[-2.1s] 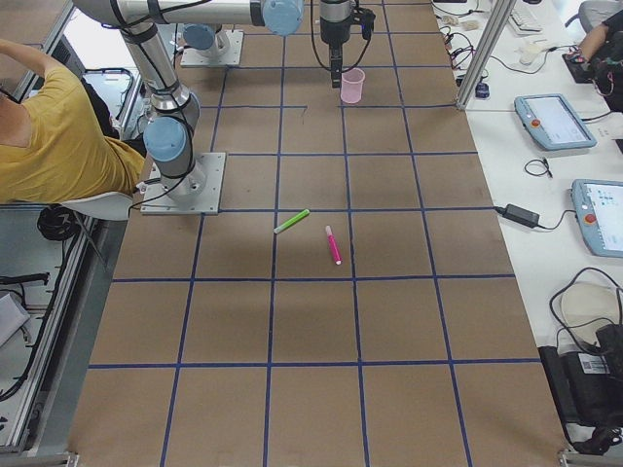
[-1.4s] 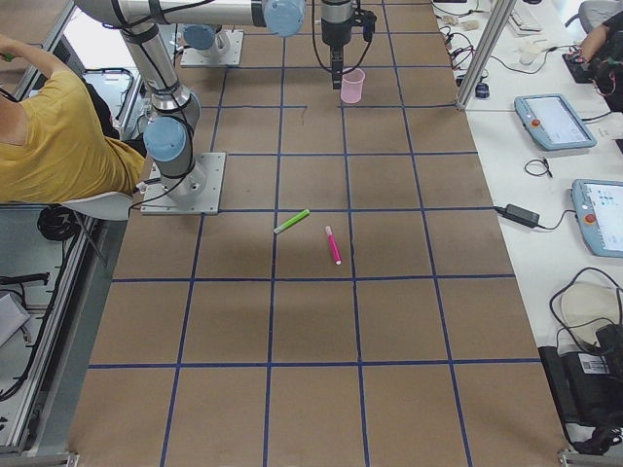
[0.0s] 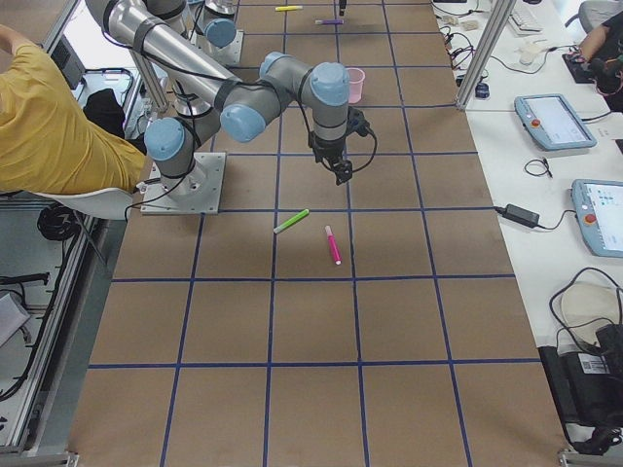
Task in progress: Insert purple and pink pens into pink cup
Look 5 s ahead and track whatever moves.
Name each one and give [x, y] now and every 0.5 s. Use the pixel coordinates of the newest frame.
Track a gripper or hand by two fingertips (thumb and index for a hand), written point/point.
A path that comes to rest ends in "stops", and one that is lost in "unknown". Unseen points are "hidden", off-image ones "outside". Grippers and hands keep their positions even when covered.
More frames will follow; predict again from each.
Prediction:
pink pen: [333, 245] [333, 245] [333, 245] [333, 245] [333, 245] [333, 245] [333, 245] [336, 238] [341, 227] [345, 216] [347, 160]
purple pen: [329, 21] [329, 21] [329, 21] [329, 21] [329, 21] [329, 21] [329, 19] [330, 15] [331, 11] [333, 7] hidden
human hand: outside outside outside [33, 65]/[27, 62] [98, 88]/[104, 84] outside outside outside outside [98, 45]/[98, 34] outside
robot's left gripper: [340, 6]/[340, 16] [343, 11]/[342, 21] [342, 15]/[341, 24] [340, 18]/[341, 25] [340, 20]/[340, 26] [339, 22]/[339, 25] [340, 22]/[340, 24] [341, 16]/[341, 18] [342, 11]/[342, 13] [345, 9]/[345, 11] [348, 6]/[347, 8]
robot's right gripper: [321, 159]/[340, 180] [322, 206]/[344, 224] [326, 223]/[349, 240] [317, 235]/[346, 241] [316, 241]/[344, 241] [316, 247]/[343, 242] [318, 248]/[342, 244] [321, 248]/[338, 244] [330, 243]/[335, 242] [342, 217]/[347, 216] [350, 148]/[355, 146]

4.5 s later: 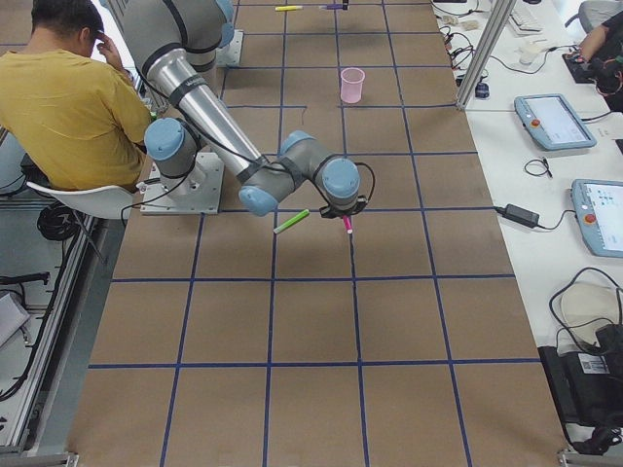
pink pen: [346, 216] [347, 158] [348, 100] [351, 73] [351, 76] [351, 78] [351, 82] [351, 85] stops
purple pen: [333, 7] hidden hidden hidden hidden hidden hidden hidden hidden hidden [362, 17]
human hand: [98, 45]/[98, 34] outside outside outside outside outside outside outside outside outside [132, 121]/[140, 120]
robot's left gripper: [345, 9]/[345, 11] [348, 6]/[348, 8] [351, 7]/[351, 9] [352, 8]/[351, 10] [352, 8]/[352, 10] [353, 8]/[353, 10] [353, 8]/[353, 9] [354, 7]/[353, 9] [361, 9]/[360, 10] [371, 11]/[370, 13] [370, 32]/[367, 34]
robot's right gripper: [342, 216]/[347, 214] [350, 146]/[355, 144] [347, 98]/[352, 97] [355, 70]/[360, 69] [356, 71]/[360, 70] [351, 77]/[356, 75] [351, 77]/[356, 75] [344, 75]/[365, 68] [349, 66]/[374, 63] [338, 63]/[364, 66] [327, 68]/[347, 81]

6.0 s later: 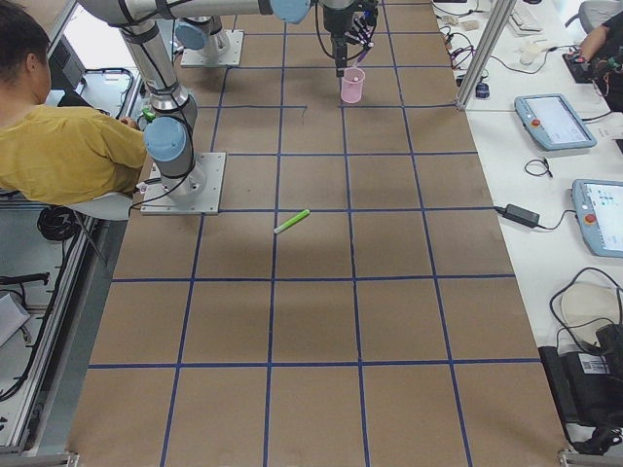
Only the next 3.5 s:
purple pen: [362, 55] [359, 67] [355, 78] [353, 84] stops
robot's left gripper: [372, 47]/[370, 49] [372, 55]/[369, 58] [370, 61]/[366, 65] [374, 55]/[362, 66] [379, 42]/[370, 51] [364, 5]/[359, 14] outside outside

